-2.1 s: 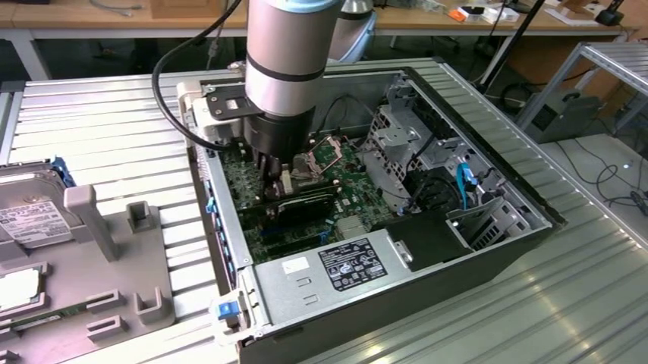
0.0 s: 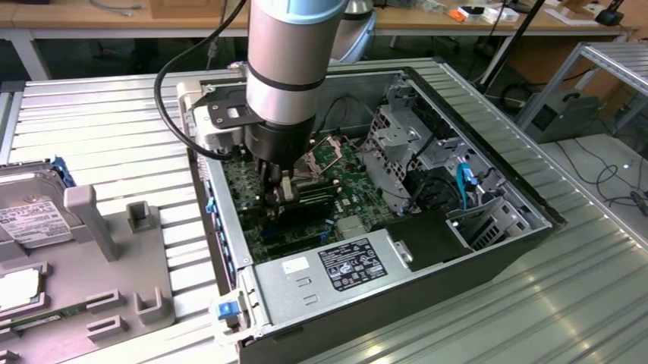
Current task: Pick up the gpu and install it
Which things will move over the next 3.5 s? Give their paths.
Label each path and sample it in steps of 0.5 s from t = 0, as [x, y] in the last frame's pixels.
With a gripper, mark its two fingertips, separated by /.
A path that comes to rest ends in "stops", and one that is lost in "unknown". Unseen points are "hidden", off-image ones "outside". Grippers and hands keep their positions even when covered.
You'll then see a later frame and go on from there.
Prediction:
gripper: [267, 205]/[267, 205] [267, 206]/[267, 207] [267, 209]/[267, 209] [268, 196]/[268, 197] [283, 190]/[283, 190] [297, 184]/[297, 184] [302, 176]/[302, 176] [314, 168]/[314, 168]

